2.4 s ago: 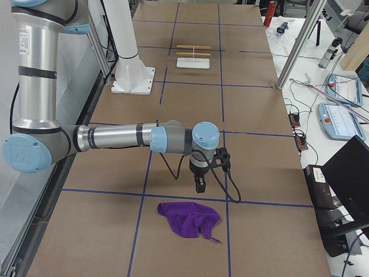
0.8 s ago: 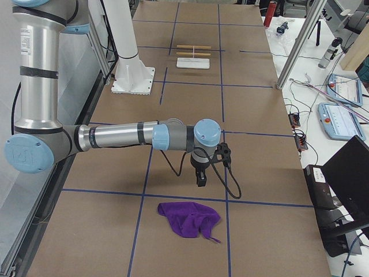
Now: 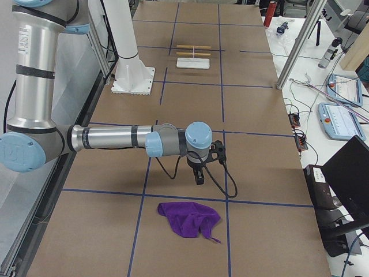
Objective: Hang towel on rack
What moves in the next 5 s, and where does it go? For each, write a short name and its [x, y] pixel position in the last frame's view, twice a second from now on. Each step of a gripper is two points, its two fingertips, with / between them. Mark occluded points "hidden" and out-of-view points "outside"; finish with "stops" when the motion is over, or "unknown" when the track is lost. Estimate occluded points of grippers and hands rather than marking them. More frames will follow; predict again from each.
purple towel: [190, 219] [190, 219] [190, 219] [190, 220] [193, 199] [198, 168] [203, 138] [204, 108] [204, 78] [204, 57] [203, 52]
robot's left gripper: outside outside outside outside outside outside outside [212, 3]/[210, 5] [209, 17]/[210, 18] [205, 33]/[211, 33] [201, 43]/[208, 44]
robot's right gripper: [194, 161]/[198, 180] [191, 185]/[194, 203] [195, 207]/[197, 225] [197, 216]/[198, 231] [205, 217]/[205, 218] [213, 179]/[213, 179] [207, 116]/[207, 116] [211, 63]/[211, 64] [208, 43]/[208, 44] [207, 35]/[207, 36] [207, 32]/[206, 33]

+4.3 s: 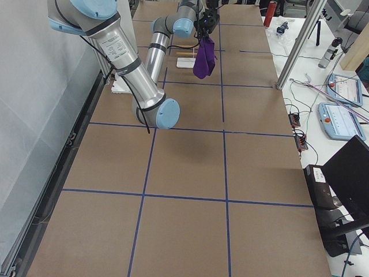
purple towel: [205, 59] [203, 54] [202, 49] [200, 45] [199, 43] [198, 42] [197, 45] [200, 69] [201, 67] [202, 63] [201, 59]
robot's left gripper: [208, 28]/[212, 28] [201, 40]/[209, 41] [200, 48]/[208, 49] [199, 51]/[208, 52] [197, 53]/[206, 55] [197, 56]/[203, 57] [200, 57]/[200, 57] [203, 56]/[203, 56] [207, 55]/[207, 55] [207, 49]/[207, 49] [203, 41]/[203, 41]
robot's right gripper: [207, 37]/[206, 38] [208, 34]/[208, 34] [205, 28]/[205, 29] [203, 22]/[203, 22] [203, 17]/[202, 18] [202, 16]/[202, 16] [201, 18]/[201, 19] [203, 26]/[198, 35] [205, 42]/[197, 56] [208, 58]/[201, 72] [211, 64]/[204, 78]

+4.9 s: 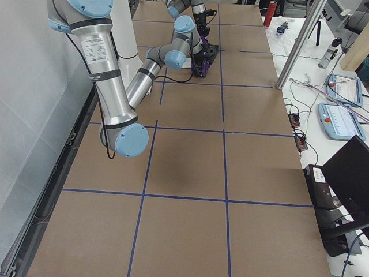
robot's left gripper: [204, 43]/[204, 43] [202, 35]/[202, 35] [202, 35]/[202, 35] [202, 38]/[202, 38] [200, 40]/[204, 41] [199, 35]/[204, 39] [205, 20]/[206, 25] [208, 1]/[205, 7] outside/[199, 0] stops
robot's right gripper: [210, 63]/[203, 77] [213, 68]/[206, 81] [213, 73]/[207, 87] [213, 74]/[207, 88] [213, 74]/[207, 88] [213, 83]/[208, 96] [210, 113]/[208, 127] [207, 151]/[210, 168] [198, 170]/[204, 189] [197, 169]/[202, 188] [196, 168]/[199, 188]

